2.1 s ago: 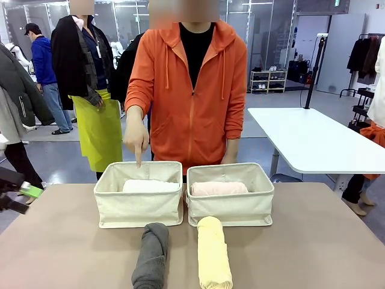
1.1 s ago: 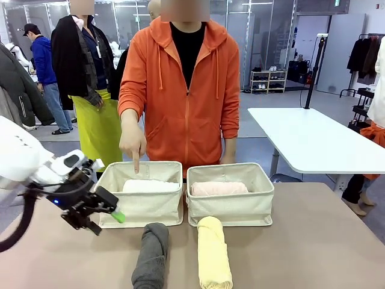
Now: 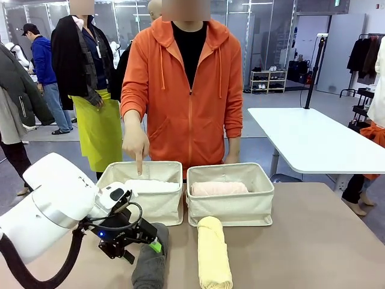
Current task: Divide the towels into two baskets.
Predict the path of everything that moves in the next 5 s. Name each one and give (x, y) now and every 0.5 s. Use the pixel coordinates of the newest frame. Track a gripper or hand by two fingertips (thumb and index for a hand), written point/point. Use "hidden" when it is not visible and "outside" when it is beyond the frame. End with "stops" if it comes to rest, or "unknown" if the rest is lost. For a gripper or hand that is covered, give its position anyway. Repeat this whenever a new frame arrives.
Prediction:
dark gray rolled towel: (151, 258) (151, 258) (153, 251) (154, 245) (146, 233) (131, 217) (121, 201) (128, 180) (135, 160) (140, 173) (143, 179)
hand on the left: (144, 157)/(140, 175) (145, 158)/(141, 176) (145, 157)/(141, 175) (144, 157)/(140, 174) (144, 156)/(140, 174) (144, 156)/(140, 173) (144, 155)/(140, 173) (145, 155)/(140, 172) (146, 155)/(141, 172) (155, 143)/(154, 157) (150, 166)/(147, 175)
robot's left gripper: (160, 249)/(135, 259) (164, 251)/(141, 262) (165, 258)/(153, 264) (165, 251)/(155, 257) (152, 216)/(144, 217) (122, 198)/(116, 199) (124, 204)/(118, 202) (123, 169)/(122, 160) (134, 165)/(136, 156) (139, 176)/(140, 168) (140, 185)/(145, 169)

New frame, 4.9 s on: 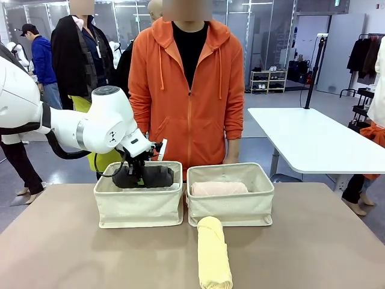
dark gray rolled towel: (143, 177) (141, 186) hidden hidden hidden hidden hidden hidden hidden hidden hidden
hand on the left: (150, 166)/(147, 174) (150, 169)/(147, 178) (150, 169)/(147, 178) (150, 169)/(147, 178) (152, 170)/(148, 179) (155, 170)/(151, 179) (158, 170)/(154, 179) (162, 170)/(157, 179) (164, 166)/(159, 175) (153, 152)/(148, 162) (147, 153)/(141, 167)
hand on the right: (223, 171)/(225, 181) (222, 171)/(224, 181) (221, 171)/(224, 181) (221, 171)/(223, 181) (222, 171)/(224, 181) (223, 171)/(225, 181) (224, 171)/(227, 181) (228, 171)/(230, 181) (236, 171)/(238, 181) (242, 170)/(245, 180) (243, 169)/(246, 179)
robot's left gripper: (141, 184)/(145, 167) (140, 188)/(144, 170) (140, 188)/(145, 171) (140, 188)/(145, 171) (140, 185)/(144, 169) (116, 165)/(119, 154) (60, 150)/(65, 151) outside outside outside outside

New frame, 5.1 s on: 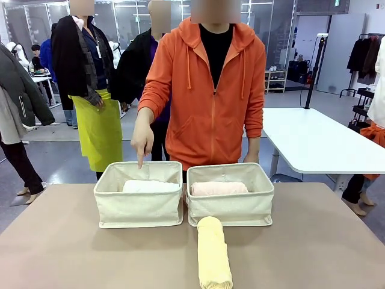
yellow rolled towel: (214, 254) (214, 254) (214, 254) (214, 254) (214, 254) (210, 254) (206, 255) (203, 255) (201, 248) (197, 231) (199, 228)
hand on the right: (243, 169)/(246, 179) (232, 169)/(235, 179) (216, 170)/(219, 179) (215, 170)/(217, 179) (217, 170)/(220, 179) (217, 170)/(220, 179) (218, 170)/(220, 179) (218, 170)/(220, 179) (218, 170)/(221, 179) outside outside
robot's right gripper: outside (360, 208)/(363, 193) (303, 226)/(297, 214) (260, 227)/(247, 215) (239, 242)/(219, 234) (228, 256)/(206, 249) (212, 260)/(194, 255) (204, 261)/(197, 260) (205, 257)/(197, 257) (202, 229)/(195, 235) (202, 228)/(196, 237)

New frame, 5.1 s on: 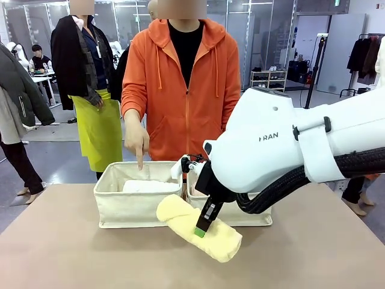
yellow rolled towel: (199, 228) (196, 214) (165, 182) (150, 171) (145, 173) (142, 183) stops
hand on the left: (145, 153)/(141, 170) (144, 154)/(140, 170) (143, 154)/(138, 170) (143, 157)/(139, 172) (145, 163)/(141, 174) (146, 168)/(143, 177) (146, 169)/(143, 178) stops
robot's right gripper: (203, 227)/(198, 236) (199, 209)/(195, 218) (166, 171)/(166, 180) (147, 160)/(149, 168) (144, 159)/(147, 172) (143, 157)/(147, 176) (144, 154)/(147, 175) (143, 154)/(147, 175) (143, 154)/(147, 175) (153, 137)/(151, 159) (192, 138)/(180, 152)

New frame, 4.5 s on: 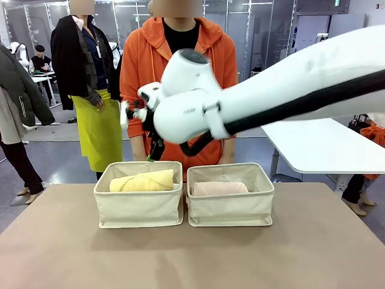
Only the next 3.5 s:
robot's right gripper: (153, 137)/(151, 159) (192, 138)/(180, 152) (243, 139)/(234, 140) (343, 175)/(341, 168) outside outside stops

